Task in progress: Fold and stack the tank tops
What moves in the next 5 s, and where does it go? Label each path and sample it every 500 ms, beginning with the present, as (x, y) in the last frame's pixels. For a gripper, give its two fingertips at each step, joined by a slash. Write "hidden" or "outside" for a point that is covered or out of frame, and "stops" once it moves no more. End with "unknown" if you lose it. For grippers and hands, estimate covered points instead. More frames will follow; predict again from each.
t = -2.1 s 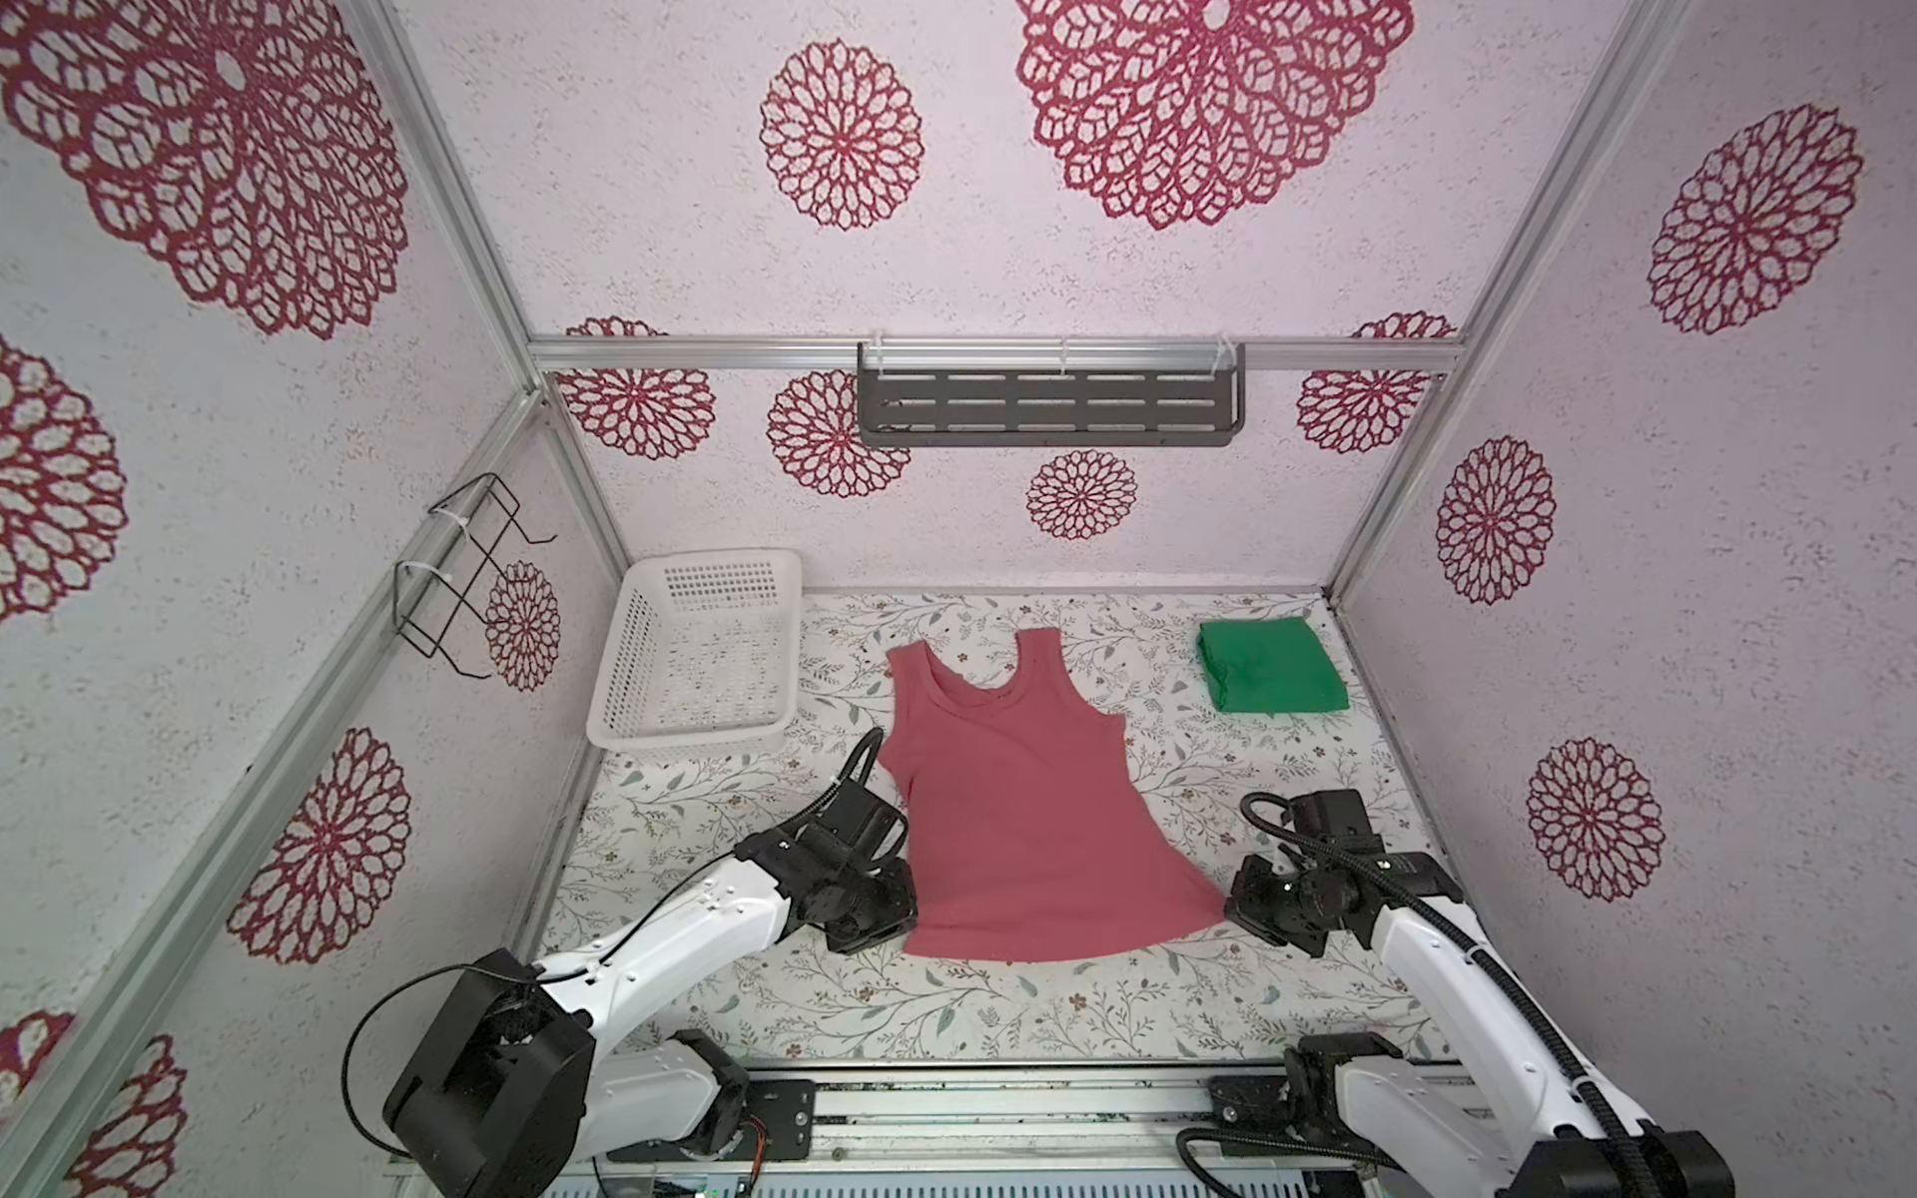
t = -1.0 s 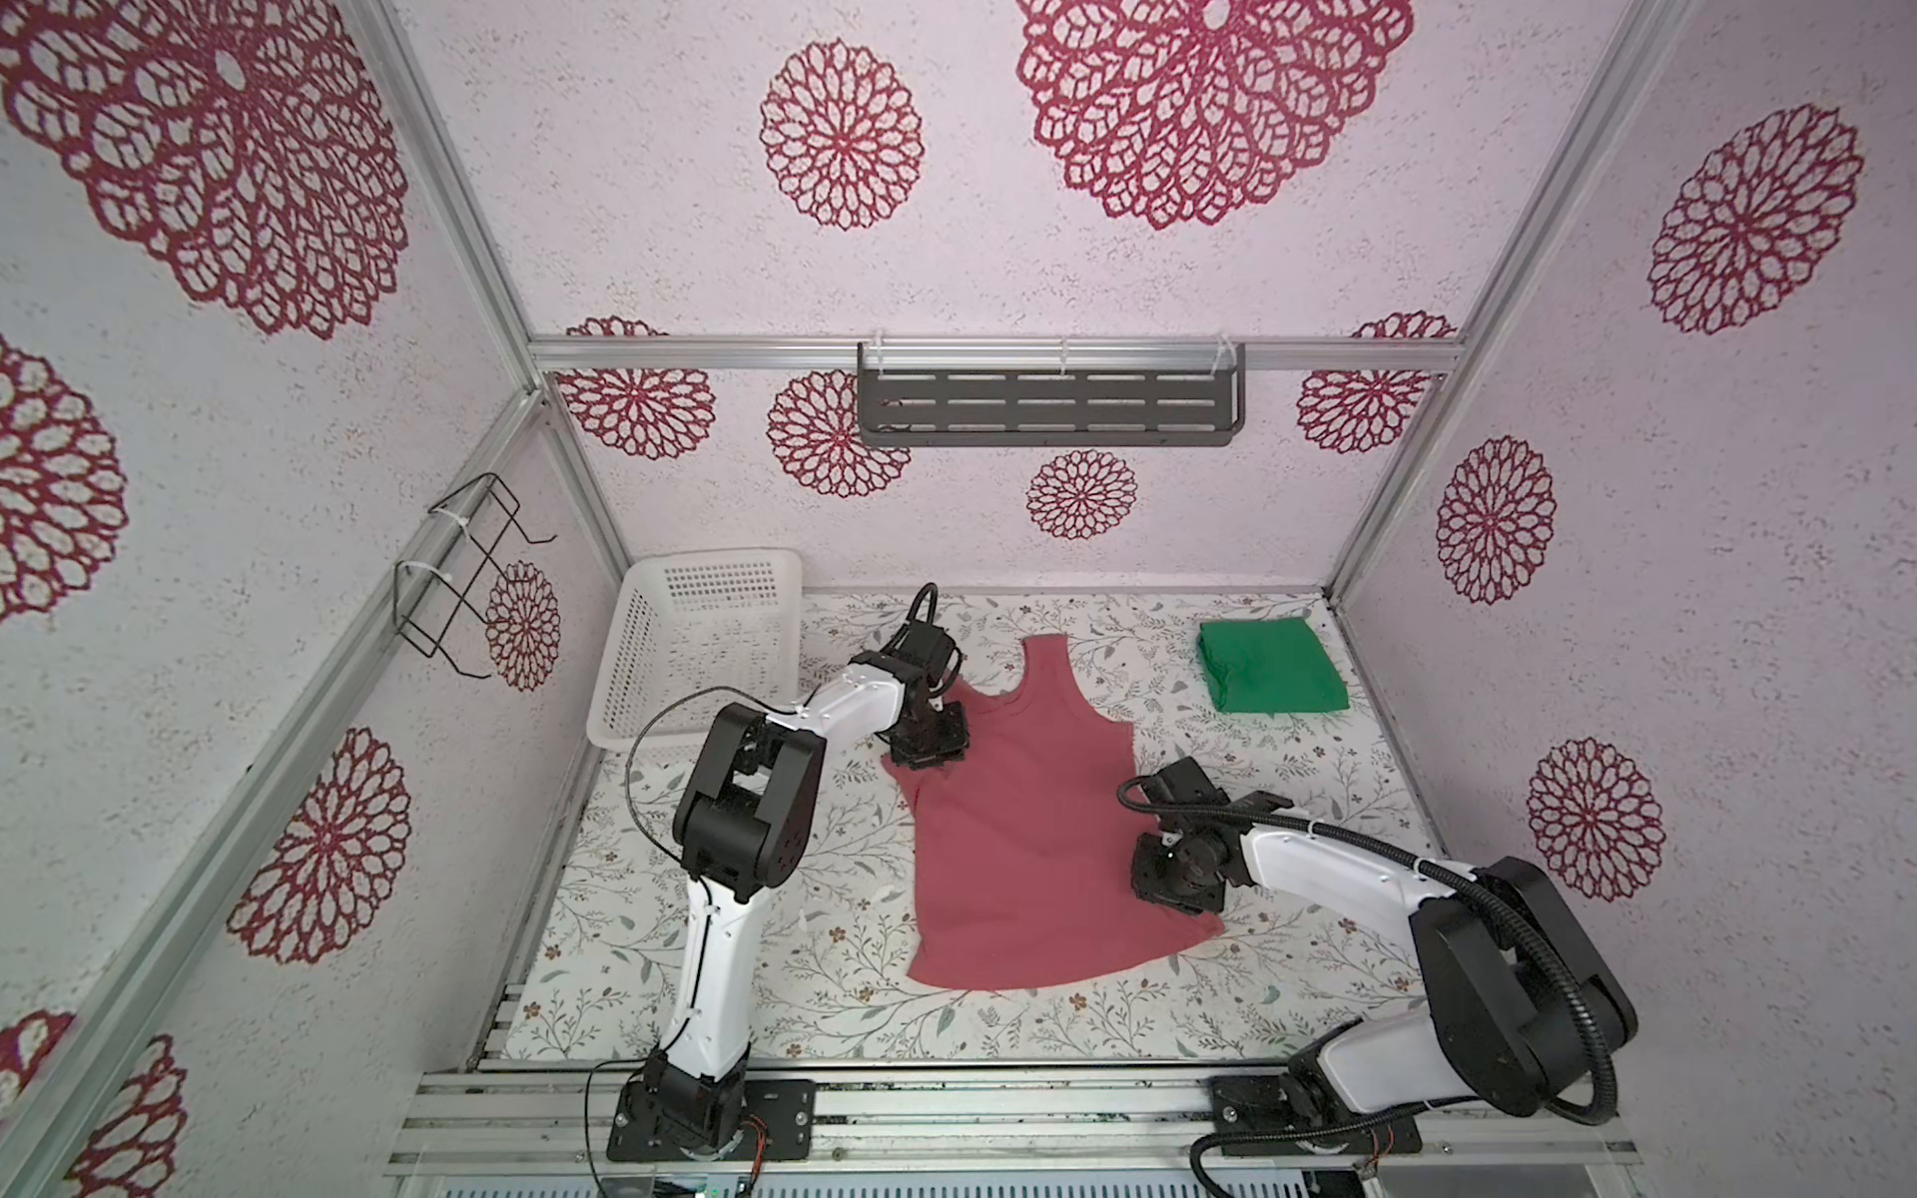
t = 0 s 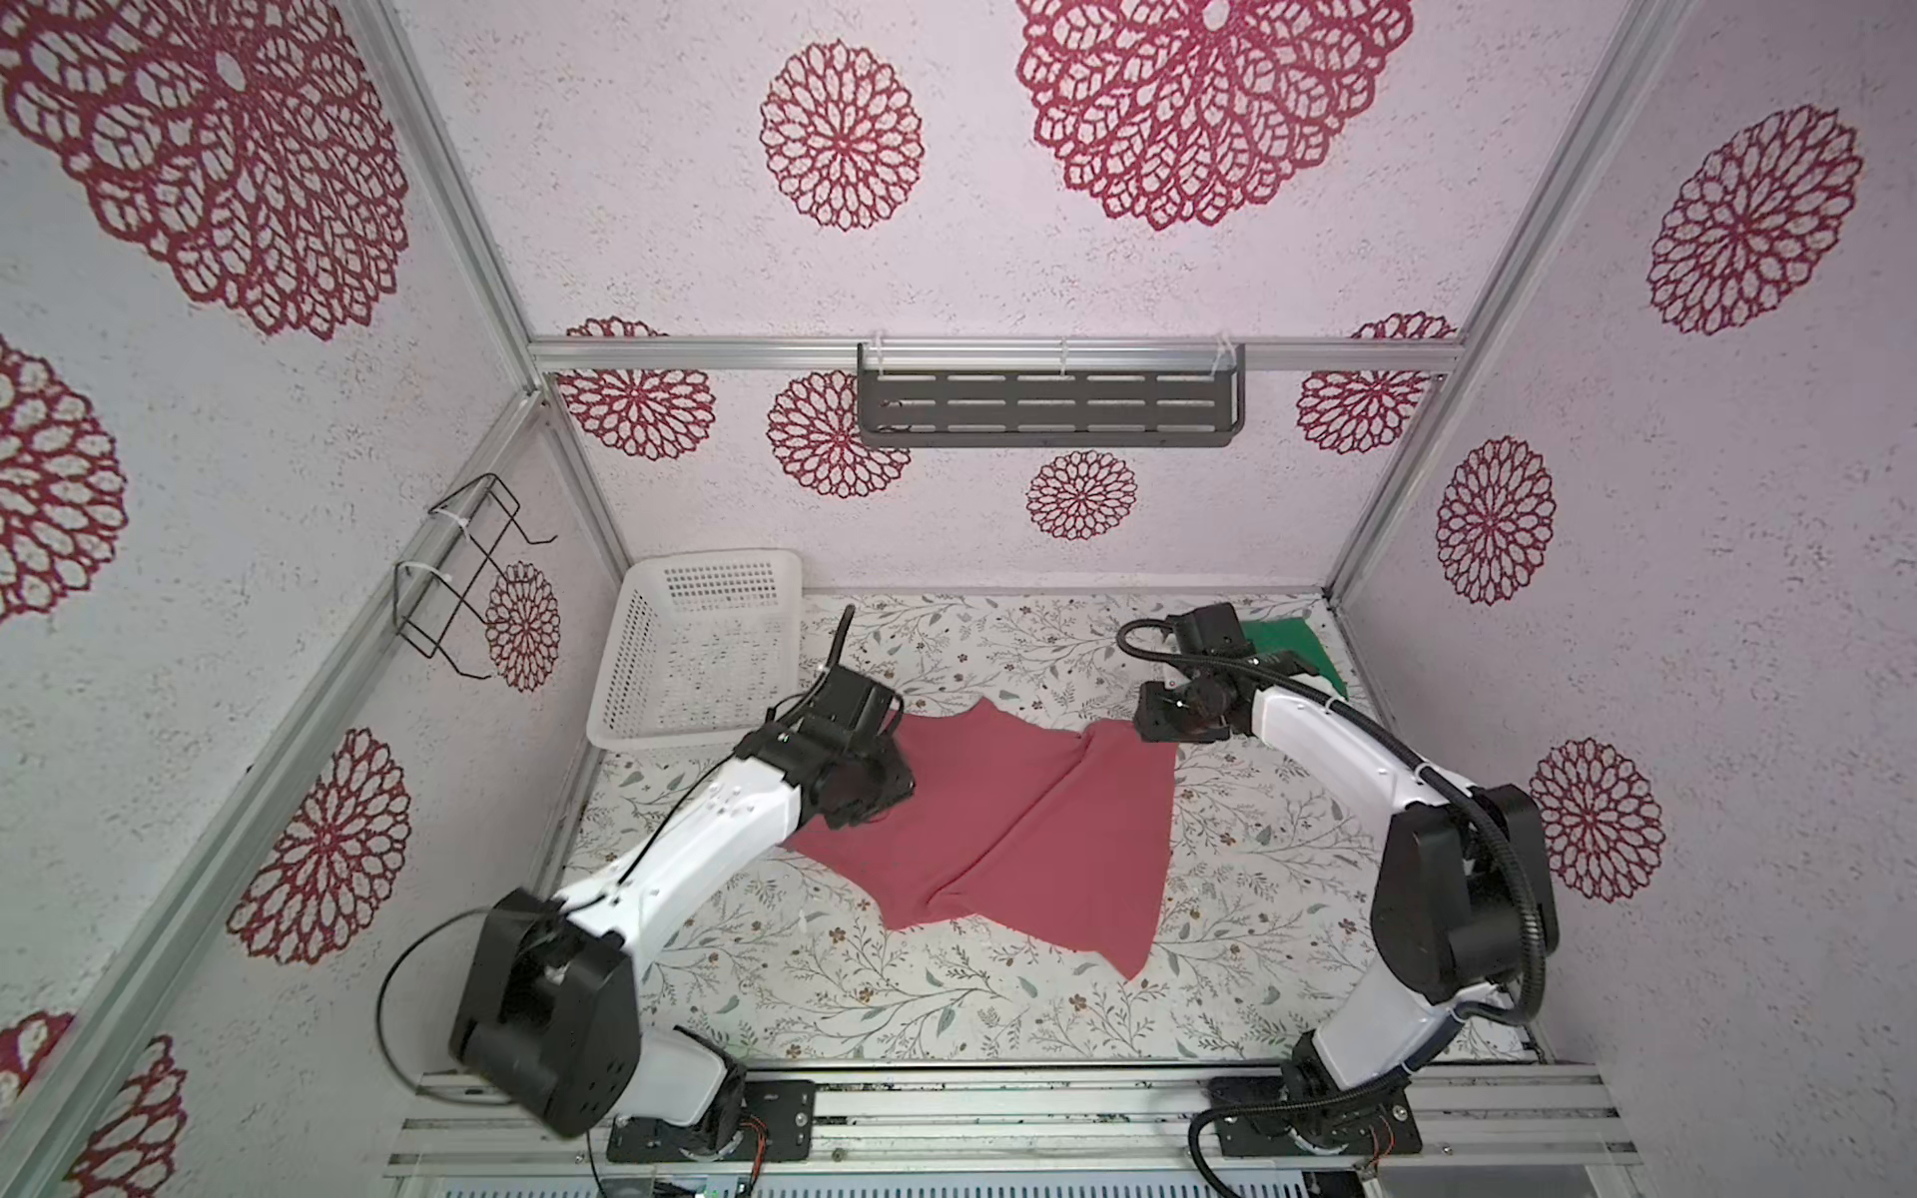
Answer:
robot's left gripper: (884, 797)/(908, 784) (914, 776)/(933, 768) (884, 851)/(905, 840) (894, 761)/(913, 751) (951, 743)/(969, 736) (933, 691)/(960, 684) (957, 785)/(989, 780) (949, 882)/(980, 871) (943, 932)/(975, 918) (957, 922)/(972, 915) (946, 914)/(946, 913)
robot's right gripper: (1137, 722)/(1165, 724) (1128, 829)/(1146, 833) (1166, 779)/(1190, 783) (1164, 727)/(1184, 730) (1135, 709)/(1153, 714) (1152, 686)/(1185, 695) (1153, 827)/(1167, 829) (1190, 888)/(1213, 895) (1201, 907)/(1226, 918) (1184, 896)/(1205, 905) (1234, 908)/(1234, 908)

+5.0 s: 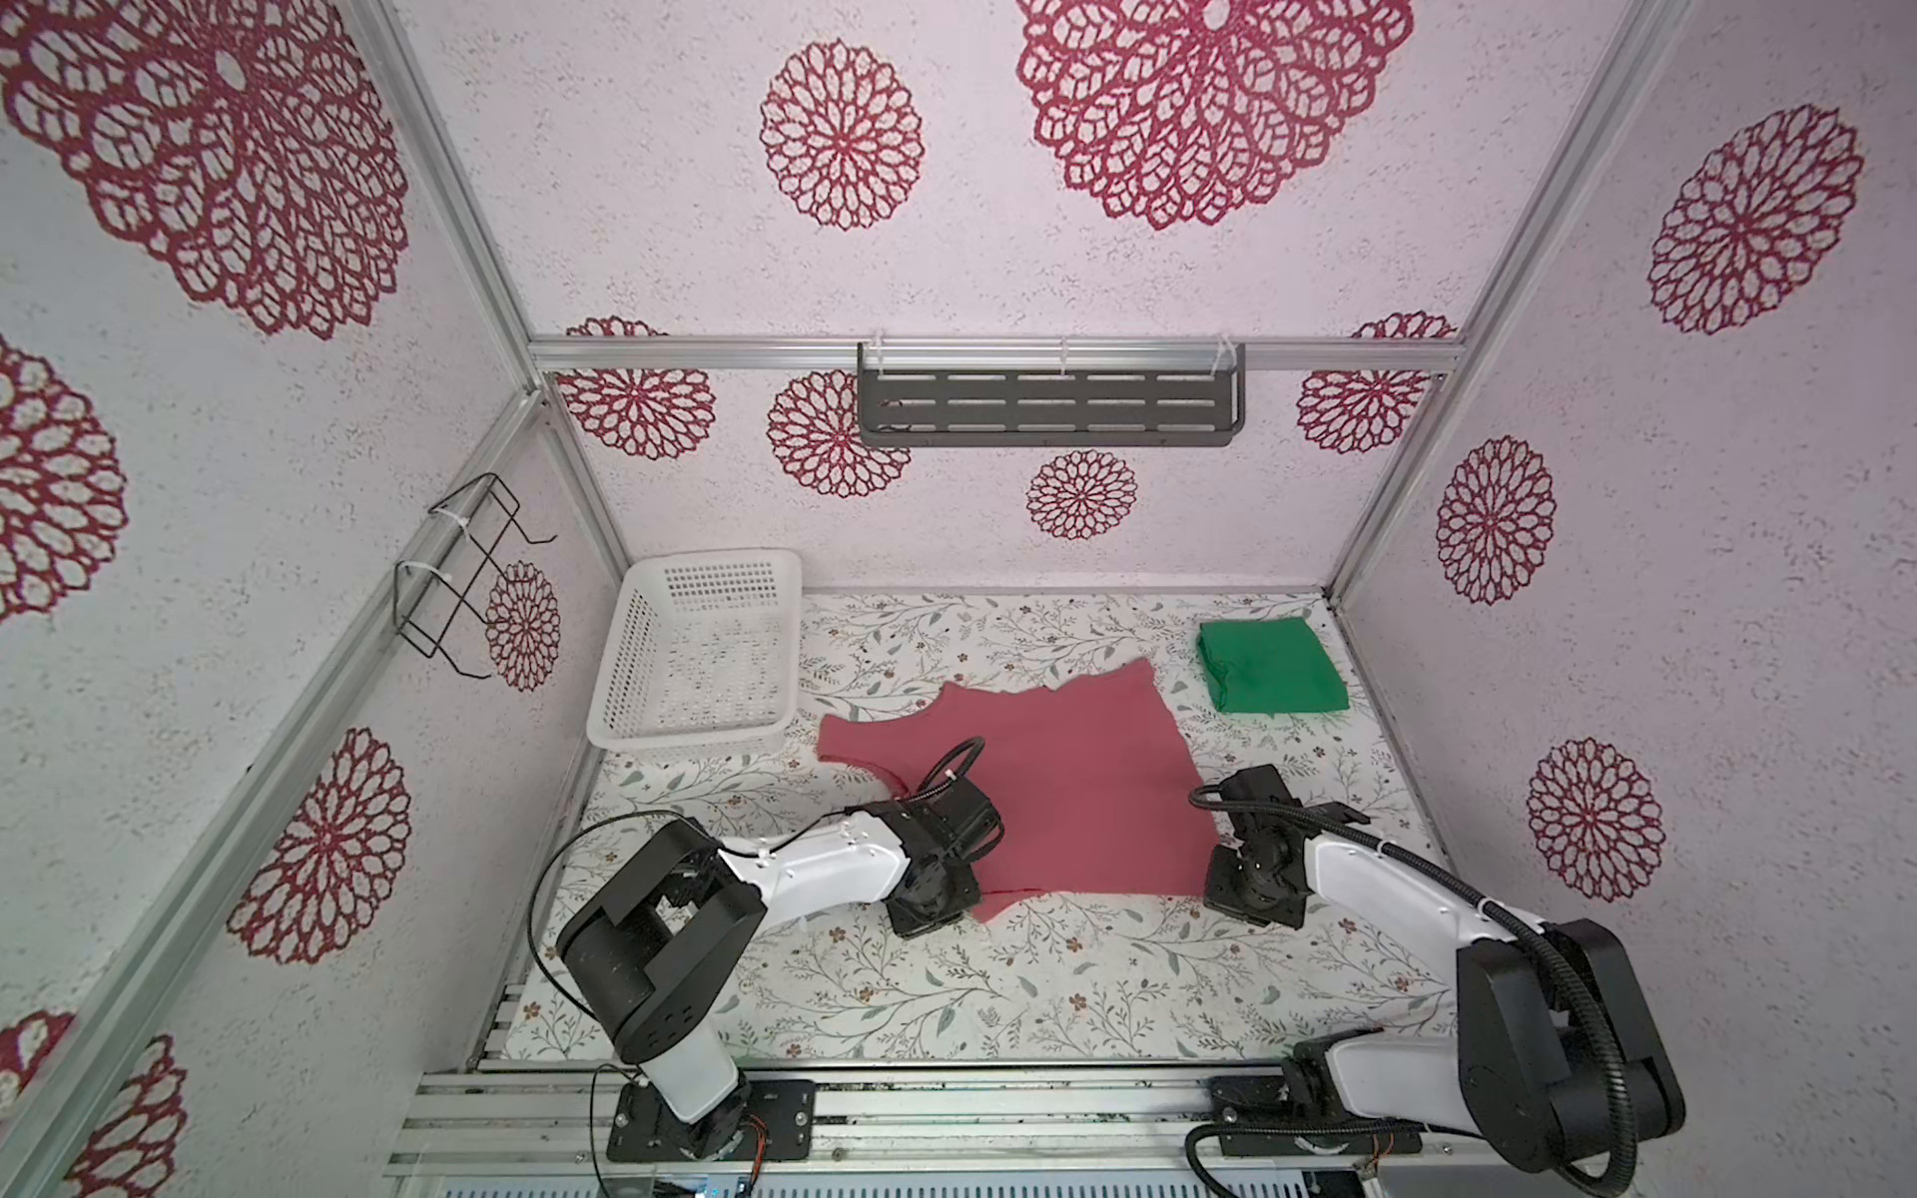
robot's left gripper: (946, 914)/(946, 913) (950, 940)/(983, 927) (980, 925)/(998, 919) (971, 928)/(1001, 921) (988, 922)/(991, 921) (943, 944)/(945, 943) (952, 894)/(953, 894) (944, 847)/(946, 847) (943, 799)/(944, 799) (871, 778)/(924, 783) (827, 878)/(877, 882)
robot's right gripper: (1234, 908)/(1234, 908) (1232, 912)/(1233, 912) (1232, 910)/(1232, 910) (1231, 910)/(1232, 910) (1232, 913)/(1232, 913) (1239, 925)/(1240, 925) (1236, 896)/(1237, 896) (1227, 851)/(1228, 851) (1206, 799)/(1207, 799) (1182, 768)/(1210, 770) (1167, 819)/(1193, 826)

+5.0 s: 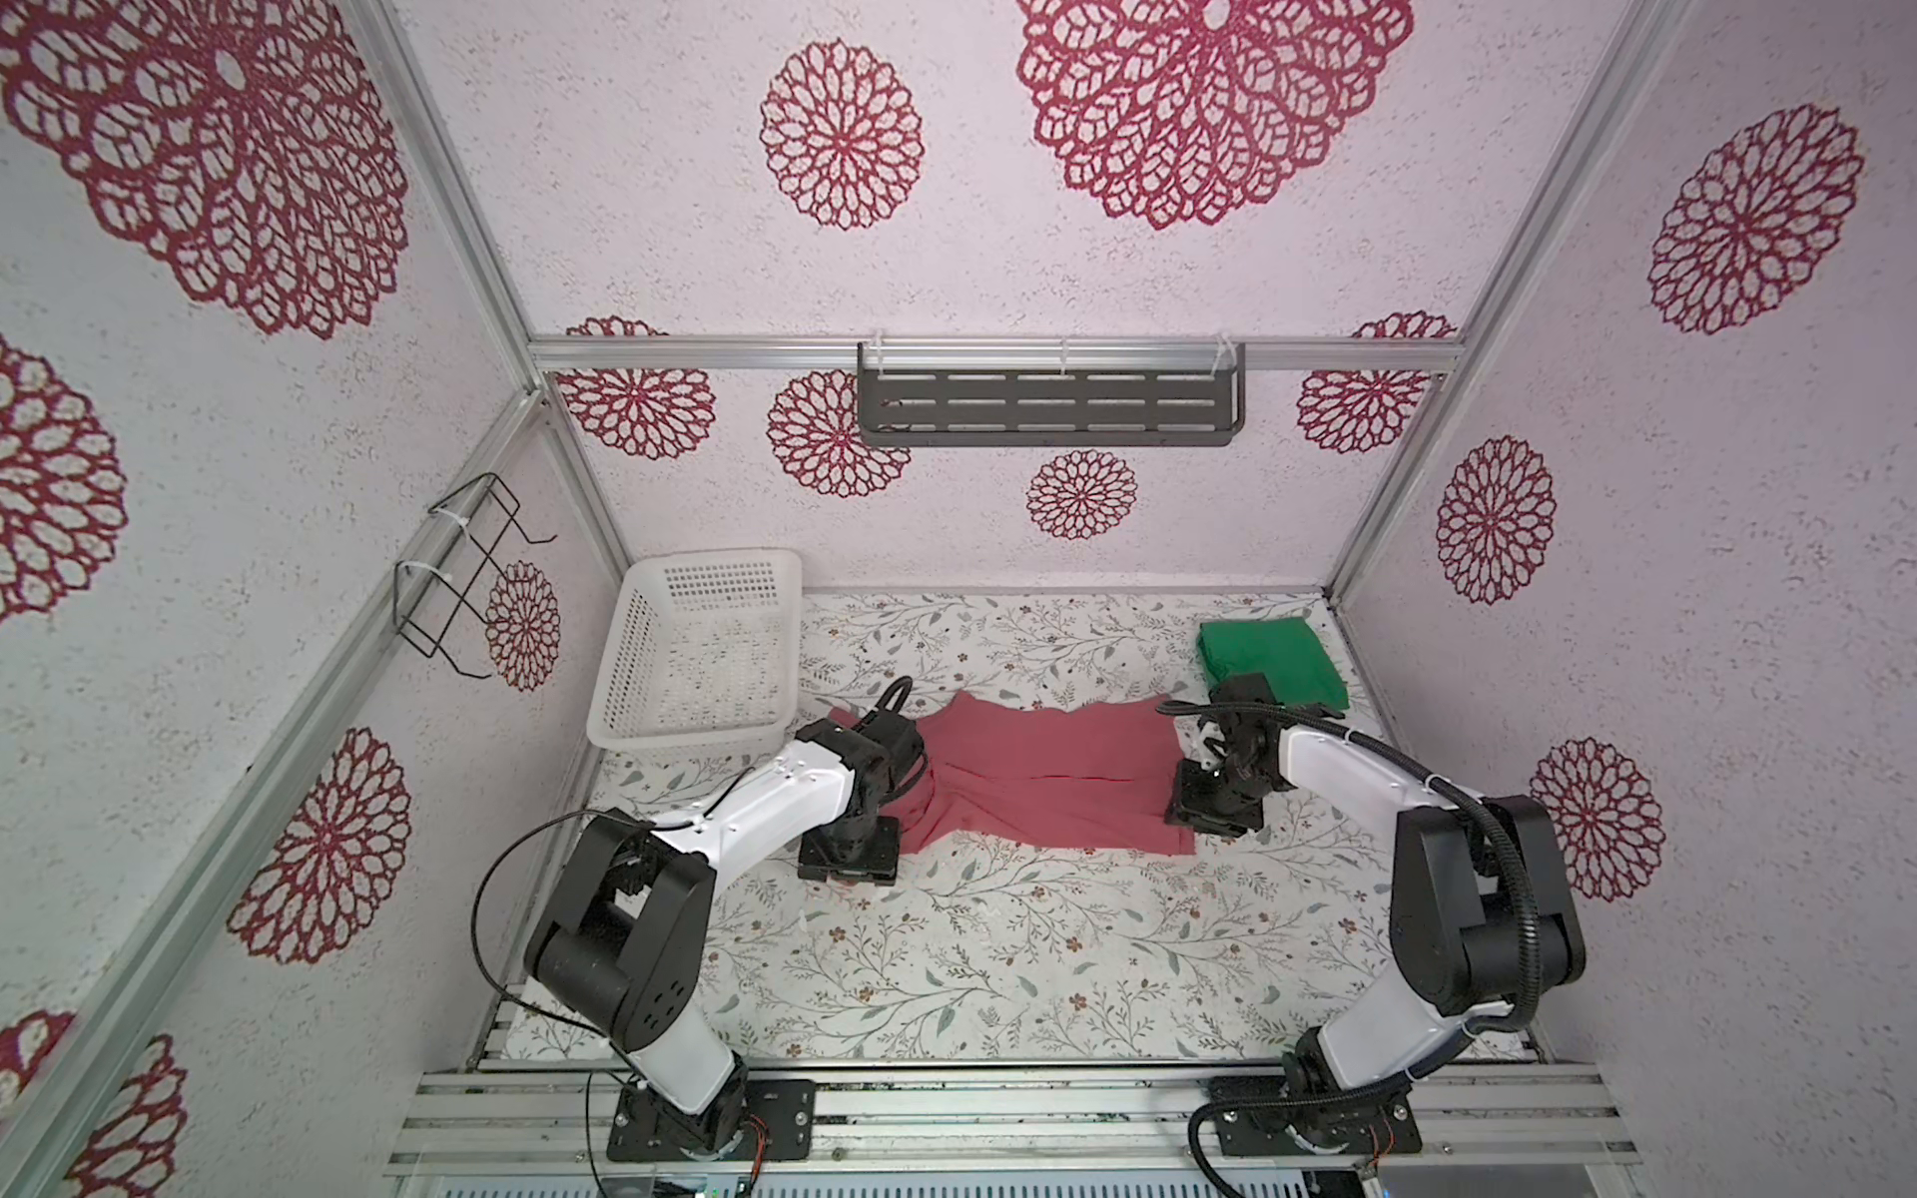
robot's left gripper: (827, 878)/(877, 882) (840, 880)/(841, 880) (812, 844)/(813, 844) (789, 885)/(848, 882) (823, 868)/(836, 867) (819, 852)/(821, 852) (800, 829)/(801, 829) (751, 819)/(800, 815) (729, 870)/(782, 863) (756, 867)/(812, 856) (803, 870)/(803, 870)
robot's right gripper: (1167, 819)/(1193, 826) (1158, 806)/(1184, 814) (1157, 819)/(1181, 827) (1160, 814)/(1184, 822) (1160, 815)/(1184, 822) (1166, 817)/(1190, 823) (1193, 825)/(1218, 829) (1198, 789)/(1226, 795) (1174, 801)/(1193, 807) (1146, 837)/(1166, 843) (1146, 838)/(1163, 843)

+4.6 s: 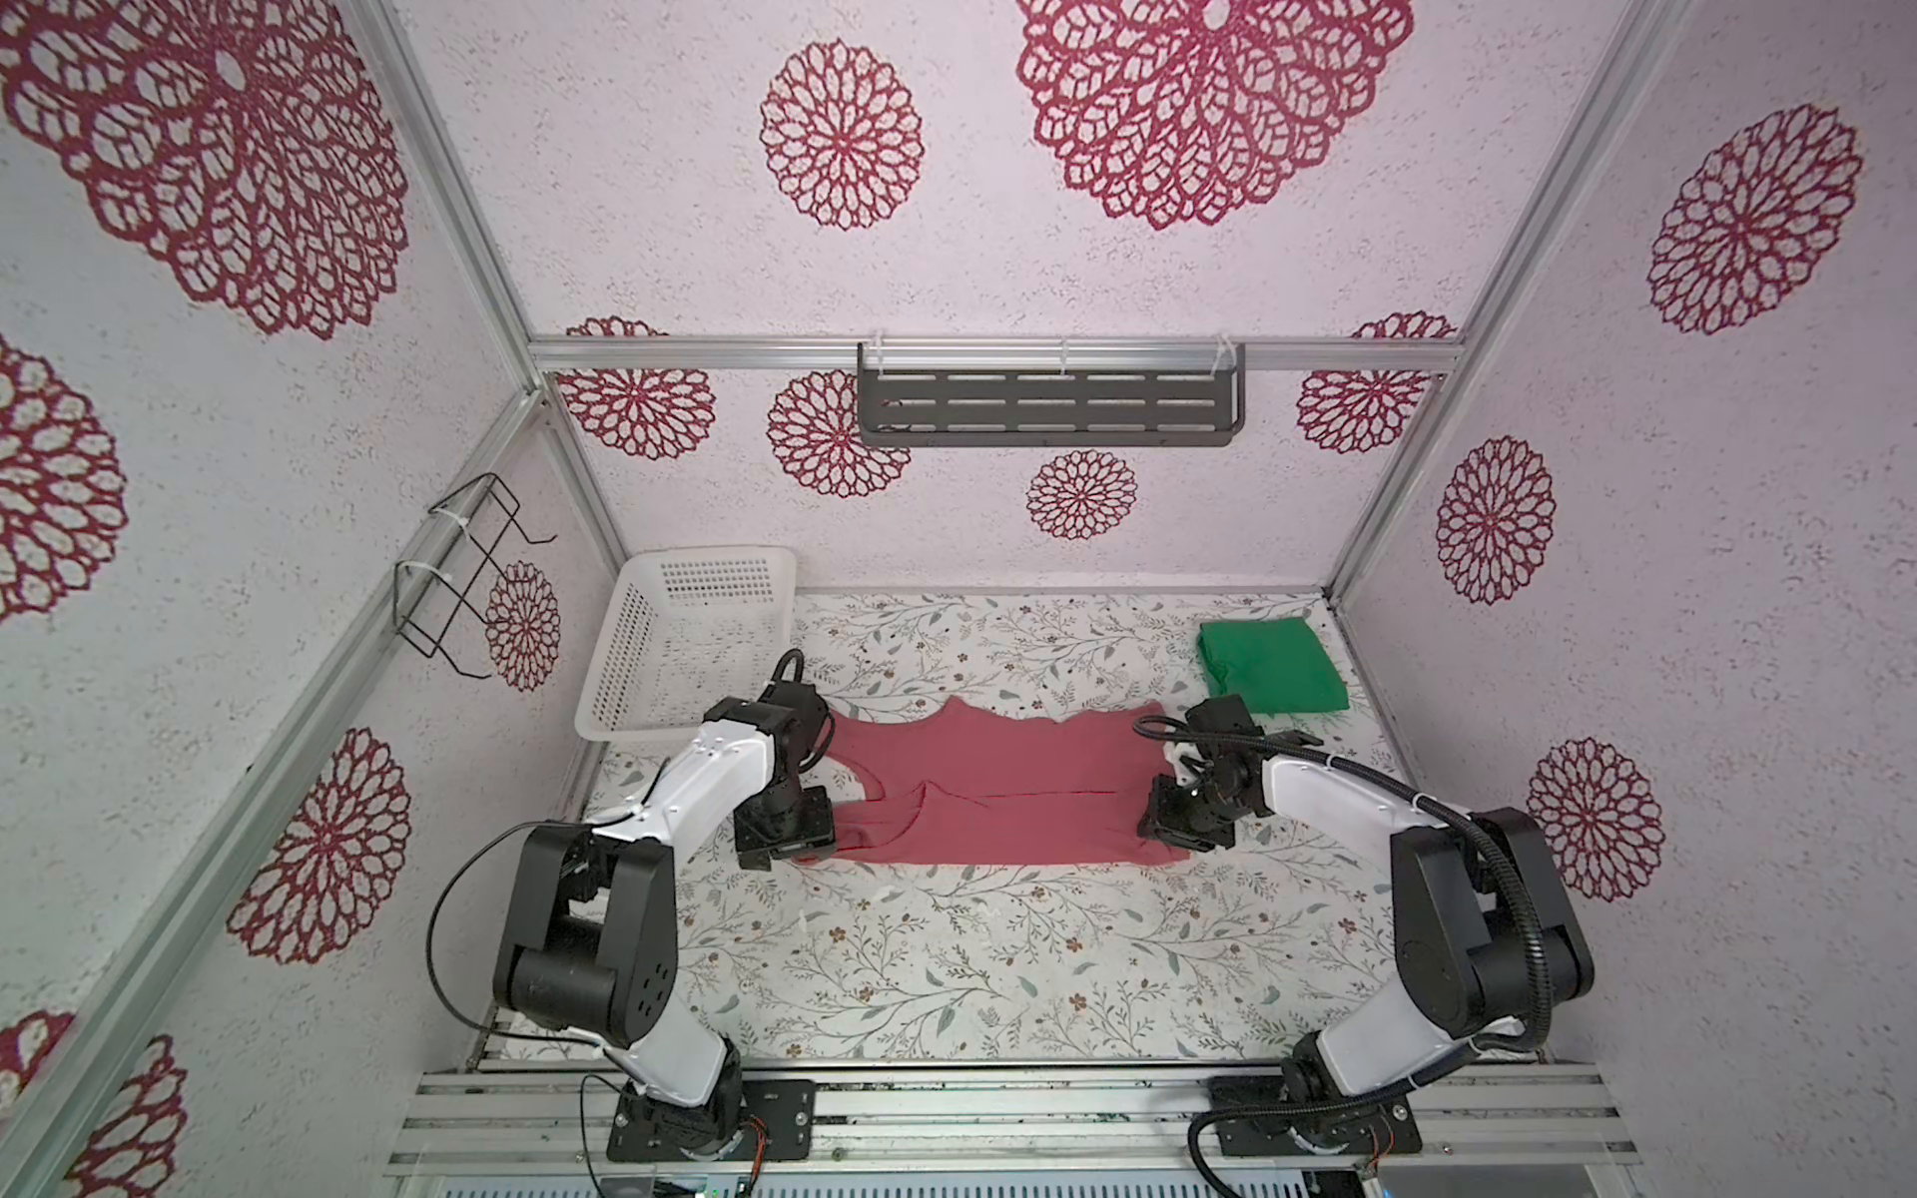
robot's left gripper: (771, 867)/(820, 857) (797, 881)/(798, 880) (800, 888)/(801, 888) (765, 876)/(788, 869) (710, 842)/(767, 824) (880, 805)/(909, 797) (926, 821)/(955, 814) (943, 827)/(946, 826) stops
robot's right gripper: (1140, 831)/(1160, 837) (1154, 840)/(1171, 845) (1189, 858)/(1208, 864) (1183, 828)/(1202, 834) (1173, 827)/(1190, 832) (1163, 828)/(1178, 833) (1154, 834)/(1170, 838) (1165, 837)/(1166, 837) (1172, 808)/(1173, 808) (1162, 842)/(1178, 846) (1169, 844)/(1169, 844)

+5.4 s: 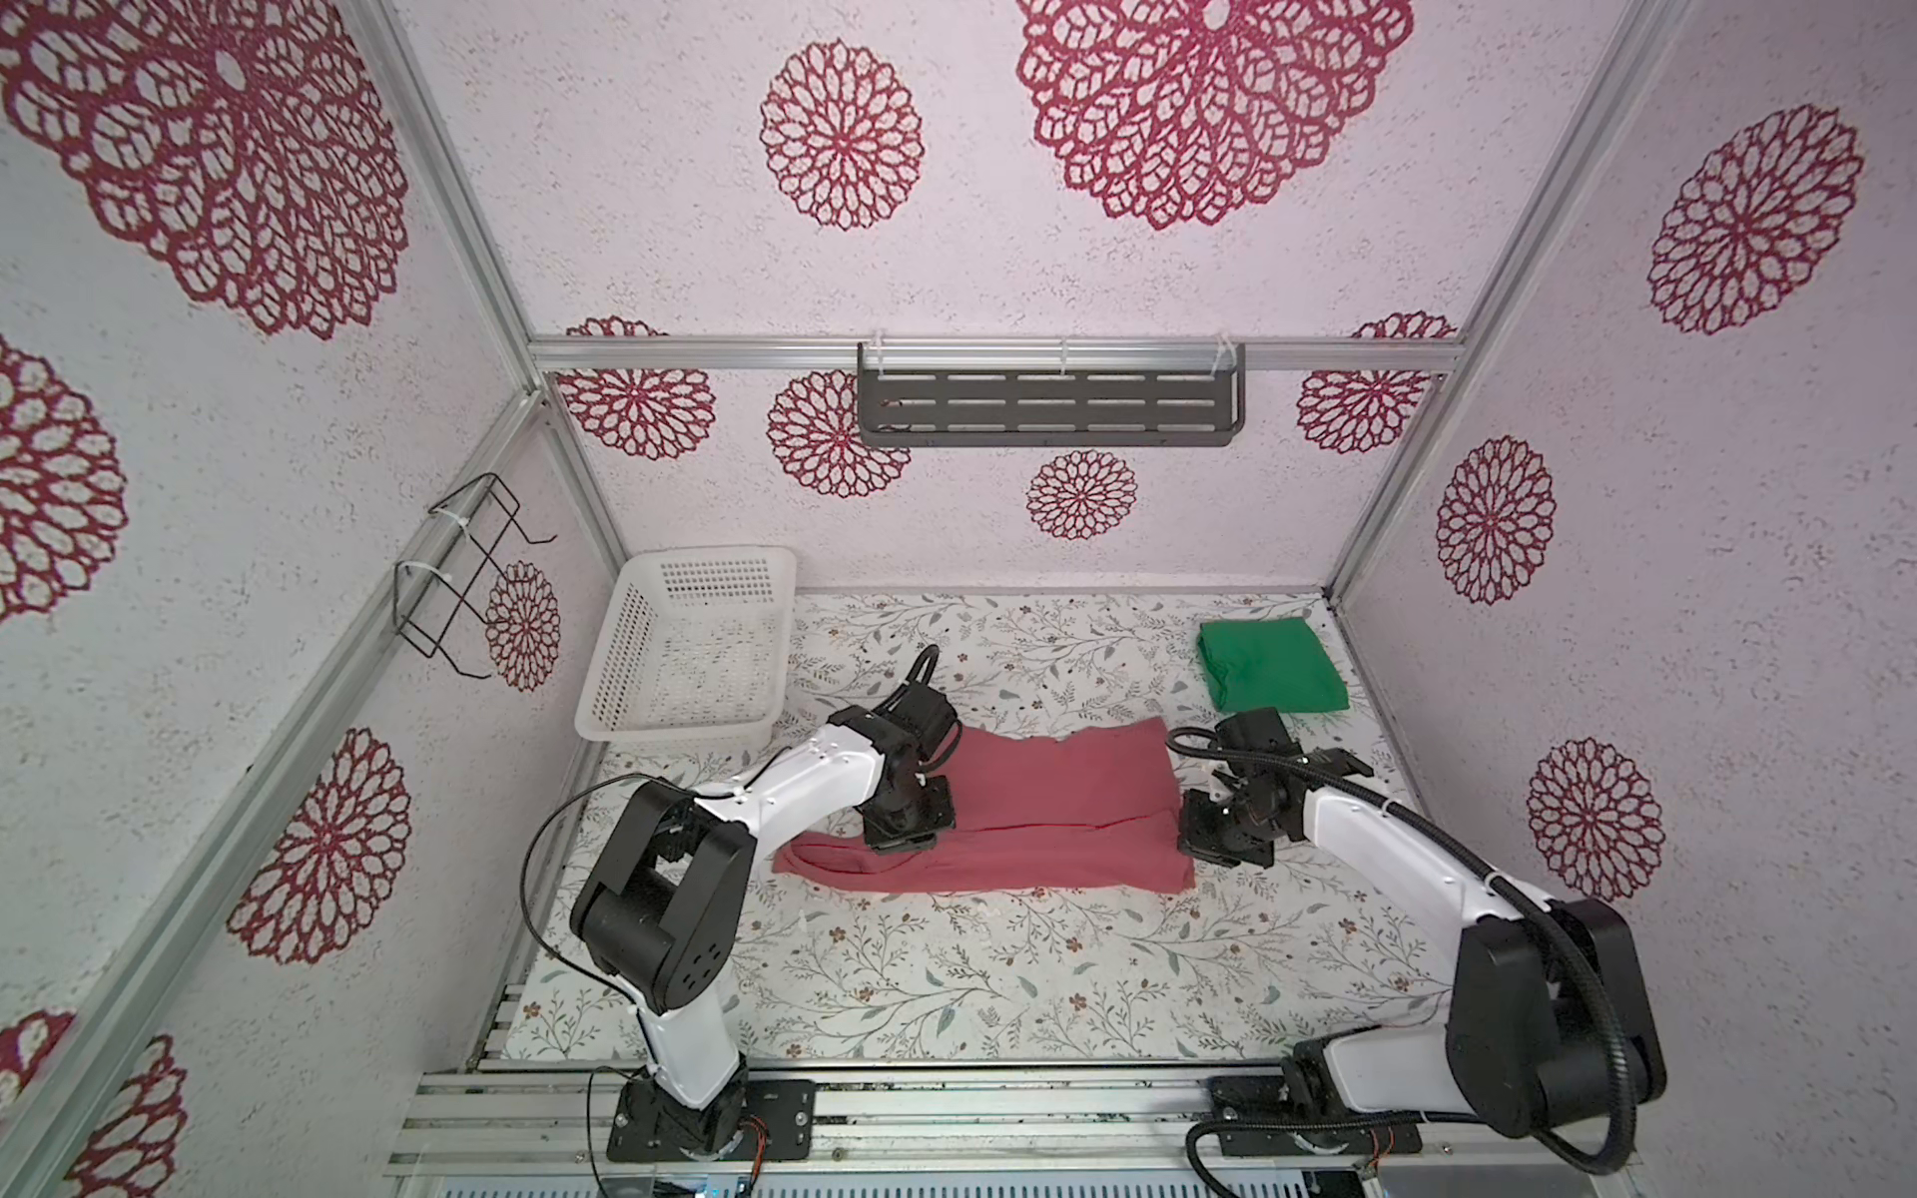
pink tank top: (1009, 812) (1012, 833) (1015, 863) (1011, 848) (1010, 837) (1012, 825) stops
robot's left gripper: (930, 845)/(931, 845) (920, 922)/(922, 922) (917, 961)/(919, 961) (913, 888)/(915, 887) (913, 846)/(918, 846) (887, 810)/(914, 811) (807, 863)/(851, 861) (779, 949)/(821, 932) (801, 923)/(806, 921) (795, 878)/(796, 878) (773, 834)/(796, 829)
robot's right gripper: (1185, 849)/(1185, 849) (1188, 931)/(1188, 932) (1193, 968)/(1194, 968) (1196, 896)/(1197, 896) (1190, 859)/(1190, 859) (1180, 816)/(1180, 816) (1186, 791)/(1206, 794) (1151, 814)/(1170, 817) (1145, 827)/(1164, 831) stops

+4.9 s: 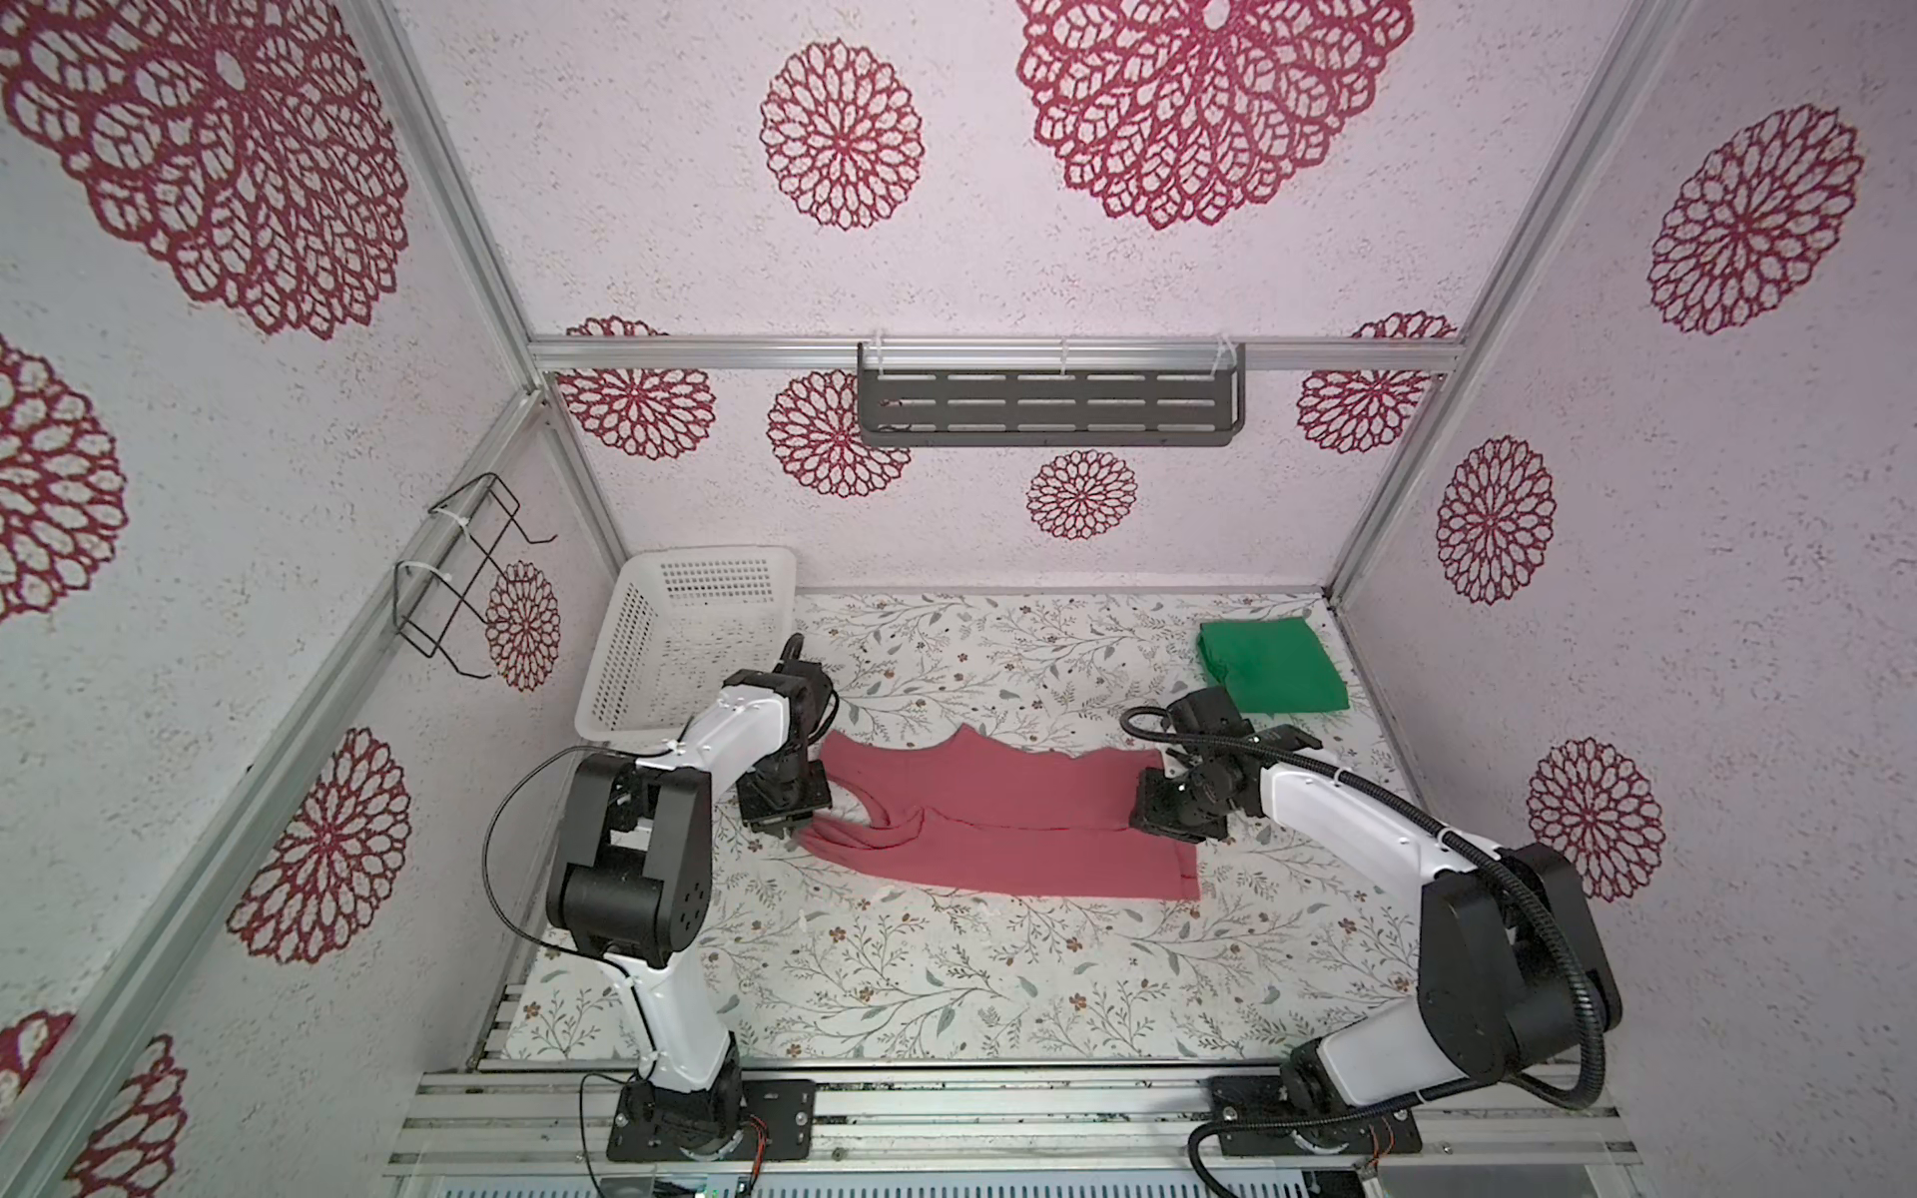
robot's left gripper: (783, 836)/(792, 834) (747, 817)/(788, 811) (913, 716)/(950, 714) (941, 726)/(981, 724) (973, 729)/(989, 728) (976, 730)/(977, 730) (967, 708)/(968, 708) (943, 752)/(944, 752) (890, 859)/(930, 852) (835, 768)/(871, 758) (812, 796)/(831, 790)
robot's right gripper: (1132, 821)/(1151, 825) (1164, 759)/(1192, 764) (1166, 736)/(1189, 736) (1169, 742)/(1194, 743) (1173, 746)/(1196, 748) (1170, 745)/(1171, 745) (1182, 727)/(1182, 727) (1186, 780)/(1187, 780) (1184, 832)/(1216, 832) (1162, 817)/(1190, 819) (1159, 828)/(1182, 833)

